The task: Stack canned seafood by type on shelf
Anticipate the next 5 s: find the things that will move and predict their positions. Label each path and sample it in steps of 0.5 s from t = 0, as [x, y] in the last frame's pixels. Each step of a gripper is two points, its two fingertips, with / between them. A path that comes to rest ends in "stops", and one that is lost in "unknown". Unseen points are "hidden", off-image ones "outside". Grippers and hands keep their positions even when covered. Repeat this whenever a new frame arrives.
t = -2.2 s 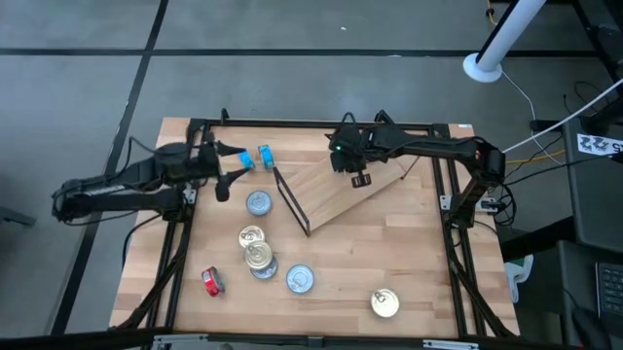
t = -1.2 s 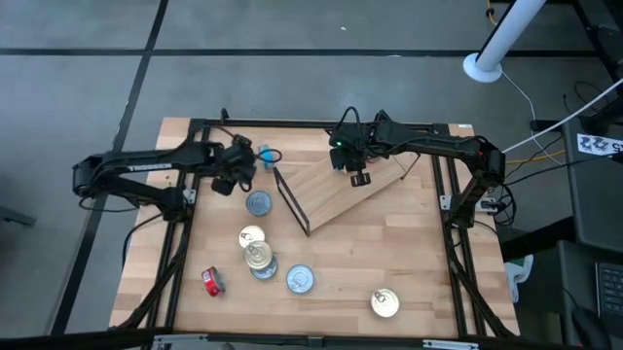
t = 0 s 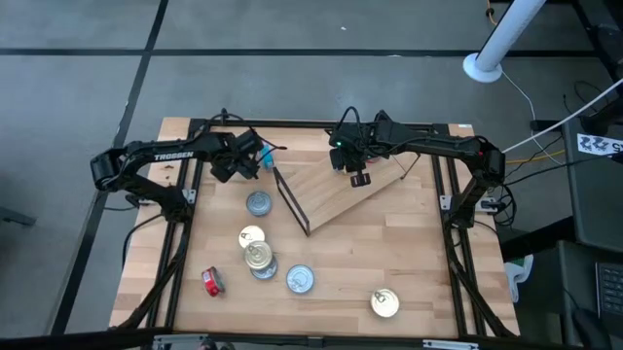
robot's left gripper: [251, 152]/[241, 163] [254, 154]/[244, 165] [249, 159]/[240, 171] [247, 163]/[243, 169] [249, 161]/[247, 169] [249, 143]/[247, 151] [258, 125]/[257, 133] [286, 123]/[288, 132] [303, 153]/[306, 165] [315, 172]/[315, 182] [320, 173]/[320, 184]
robot's right gripper: [345, 163]/[343, 157] [345, 163]/[343, 157] [345, 163]/[343, 157] [349, 165]/[348, 159] [358, 161]/[356, 154] [374, 151]/[373, 144] [396, 149]/[396, 141] [391, 170]/[390, 162] [366, 174]/[366, 167] [349, 169]/[350, 154] [340, 193]/[336, 173]

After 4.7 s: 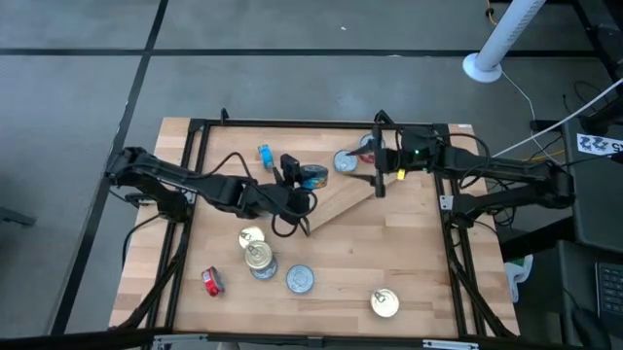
blue-labelled tuna can: [313, 177] [317, 179] [319, 180] [320, 181] [320, 182] [322, 179] [323, 178] [325, 176] [337, 163] [344, 160] [347, 158]
robot's left gripper: [317, 174]/[317, 184] [321, 176]/[321, 186] [323, 176]/[323, 187] [324, 180]/[324, 191] [324, 179]/[324, 191] [324, 174]/[325, 185] [328, 176]/[328, 187] stops
robot's right gripper: [346, 177]/[345, 158] [334, 190]/[333, 170] [331, 191]/[330, 171] [331, 190]/[329, 174] [331, 188]/[330, 177] [332, 183]/[332, 173] [334, 184]/[333, 174] [335, 184]/[334, 174] [344, 167]/[345, 159] [353, 167]/[352, 159] [355, 162]/[354, 154]

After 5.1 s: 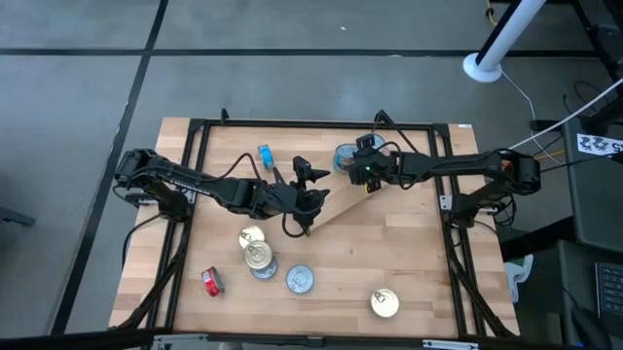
robot's left gripper: [330, 173]/[330, 190] [330, 173]/[330, 190] [330, 173]/[330, 190] [330, 173]/[330, 190] [329, 172]/[331, 191] [329, 173]/[331, 191] [323, 165]/[331, 185] [290, 135]/[304, 148] [278, 161]/[290, 174] [272, 206]/[278, 221] [266, 226]/[271, 242]

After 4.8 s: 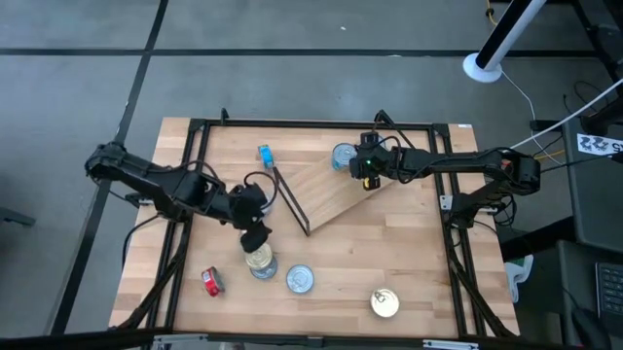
silver pull-tab can: [300, 279] [300, 279] [300, 279] [300, 279] [300, 279] [300, 279] [300, 279] [301, 278] [302, 273] [302, 265] [305, 264]
robot's left gripper: [265, 218]/[272, 233] [280, 241]/[283, 259] [297, 275]/[293, 295] [300, 284]/[294, 303] [300, 284]/[294, 301] [301, 281]/[295, 298] [297, 284]/[293, 296] [296, 284]/[293, 293] [298, 280]/[296, 286] [300, 277]/[300, 277] [302, 278]/[302, 278]
robot's right gripper: [357, 162]/[356, 150] [349, 164]/[349, 152] [349, 188]/[347, 175] [355, 248]/[349, 233] [357, 269]/[350, 255] [350, 279]/[343, 265] [342, 282]/[335, 268] [337, 280]/[330, 267] [333, 268]/[327, 256] stops

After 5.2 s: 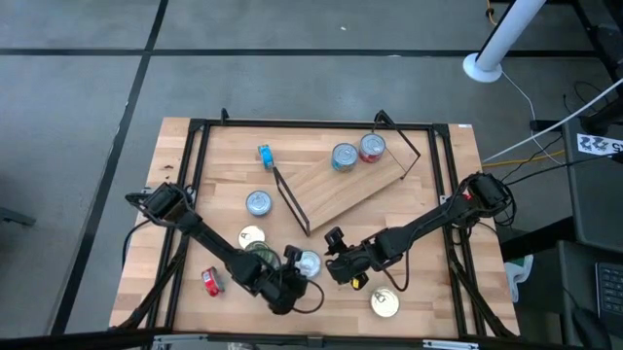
silver pull-tab can: [307, 264] [313, 259] [314, 258] [314, 257] [316, 258] [317, 258] [321, 259] [325, 262] [338, 251] [355, 232] [368, 174]
robot's left gripper: [306, 278]/[306, 278] [314, 270]/[314, 270] [314, 269]/[314, 269] [315, 269]/[315, 269] [316, 269]/[316, 269] [319, 269]/[319, 269] [319, 268]/[319, 268] [325, 268]/[325, 277] [328, 269]/[327, 280] [316, 256]/[316, 266] [317, 246]/[317, 256]
robot's right gripper: [332, 267]/[325, 255] [333, 268]/[325, 257] [334, 272]/[327, 260] [334, 272]/[324, 254] [329, 267]/[320, 251] [328, 267]/[319, 251] [327, 261]/[323, 253] [330, 265]/[327, 259] [346, 260]/[341, 253] [366, 235]/[362, 228] [374, 180]/[374, 172]

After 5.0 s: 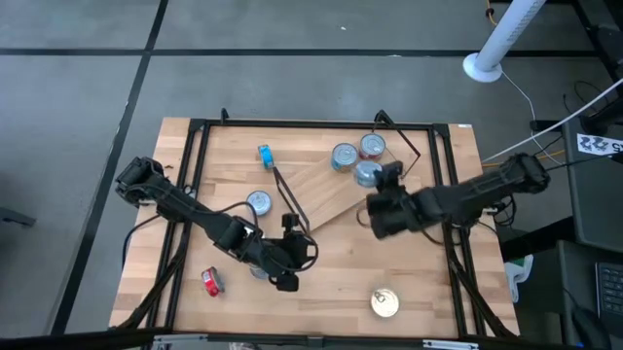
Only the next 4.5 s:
silver pull-tab can: [368, 174] [357, 163] [347, 153] stops
robot's right gripper: [374, 180]/[374, 172] [356, 161]/[355, 153] [352, 154]/[352, 146] [352, 151]/[351, 143] [351, 153]/[350, 145] [352, 155]/[351, 144] [354, 157]/[352, 145] [356, 158]/[353, 146] [360, 160]/[356, 149] [366, 165]/[363, 153]

